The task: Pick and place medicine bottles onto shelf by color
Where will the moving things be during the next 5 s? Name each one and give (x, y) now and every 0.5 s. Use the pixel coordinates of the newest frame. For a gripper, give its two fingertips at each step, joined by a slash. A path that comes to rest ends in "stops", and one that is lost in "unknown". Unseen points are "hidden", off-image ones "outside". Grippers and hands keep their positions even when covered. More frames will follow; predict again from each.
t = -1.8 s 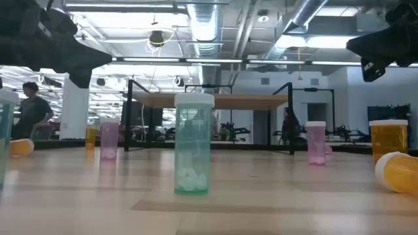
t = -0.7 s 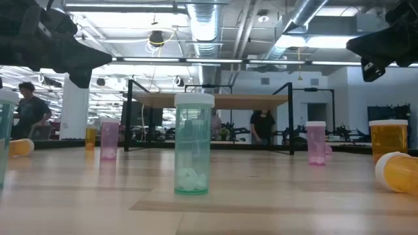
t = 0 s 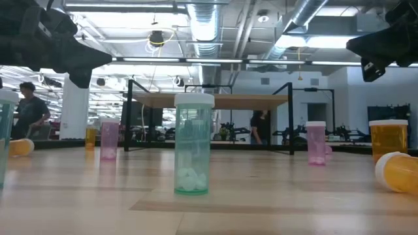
robot's left gripper: (111, 61)/(111, 61) (111, 61)/(111, 61) (111, 61)/(111, 61) (111, 61)/(111, 61) (111, 61)/(111, 61) (111, 61)/(111, 61) (111, 61)/(111, 61) (111, 61)/(111, 61) (111, 61)/(111, 61) (114, 62)/(114, 62) (111, 71)/(111, 71)

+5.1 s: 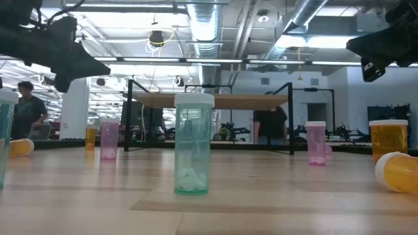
small amber pill bottle: (91, 136) (91, 136) (91, 136) (91, 136) (91, 136) (91, 136) (91, 136) (91, 136) (91, 136) (92, 133) (100, 117)
robot's left gripper: (110, 72)/(110, 72) (102, 70)/(102, 70) (101, 62)/(101, 62) (108, 74)/(108, 74) (96, 93)/(100, 92) (94, 108)/(104, 108) (86, 111)/(99, 111) (86, 119)/(98, 118) (87, 128)/(99, 128) (89, 135)/(99, 136) (95, 133)/(100, 133)

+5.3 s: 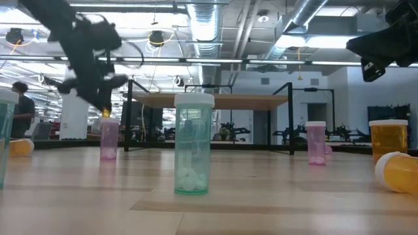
small amber pill bottle: (104, 107) (133, 64) (162, 75) (166, 81) (167, 85) (168, 89) stops
robot's left gripper: (104, 110)/(109, 110) (132, 65)/(136, 64) (161, 76)/(165, 75) (164, 81)/(168, 80) (165, 83)/(169, 82) (165, 89)/(169, 89) (164, 90)/(169, 90) (162, 91)/(166, 90) (161, 91)/(169, 89) (150, 62)/(159, 59) (120, 70)/(126, 58)

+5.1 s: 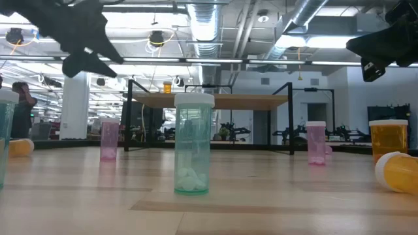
robot's left gripper: (117, 76)/(122, 64) (121, 82)/(122, 71) (122, 87)/(120, 75) (127, 59)/(122, 38) (131, 63)/(133, 42) (150, 55)/(154, 32) (156, 36)/(158, 11) (160, 41)/(165, 23) (173, 41)/(178, 22) outside outside
robot's right gripper: (346, 48)/(344, 50) (346, 48)/(344, 50) (346, 48)/(344, 50) (346, 48)/(344, 50) (346, 48)/(344, 50) (346, 48)/(344, 50) (346, 48)/(344, 50) (346, 48)/(344, 50) (346, 48)/(344, 50) (346, 48)/(344, 50) (347, 9)/(345, 12)

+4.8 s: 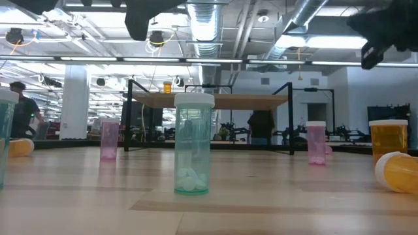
pink pill bottle: (324, 150) (324, 150) (324, 150) (324, 150) (324, 150) (324, 150) (324, 150) (324, 150) (325, 150) (328, 147) (331, 137)
robot's left gripper: outside (187, 4)/outside (186, 10)/outside (181, 15)/outside outside (182, 2)/outside (182, 2)/outside (182, 5)/outside stops
robot's right gripper: (346, 15)/(344, 19) outside outside (337, 37)/(337, 39) (351, 79)/(353, 80) (341, 98)/(346, 99) (331, 119)/(344, 119) (321, 133)/(334, 134) (324, 154)/(336, 153) (326, 155)/(334, 154) (335, 139)/(342, 139)

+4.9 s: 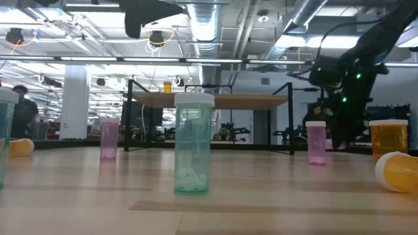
pink pill bottle: (331, 144) (329, 109) (317, 46) (309, 21) hidden hidden hidden hidden hidden hidden hidden
robot's left gripper: (183, 9)/outside (184, 8)/outside (185, 6)/outside outside outside outside outside outside outside outside outside
robot's right gripper: (336, 146)/(344, 146) (329, 106)/(335, 109) (316, 41)/(317, 49) outside/(304, 7) outside/(285, 0) outside outside outside outside outside outside

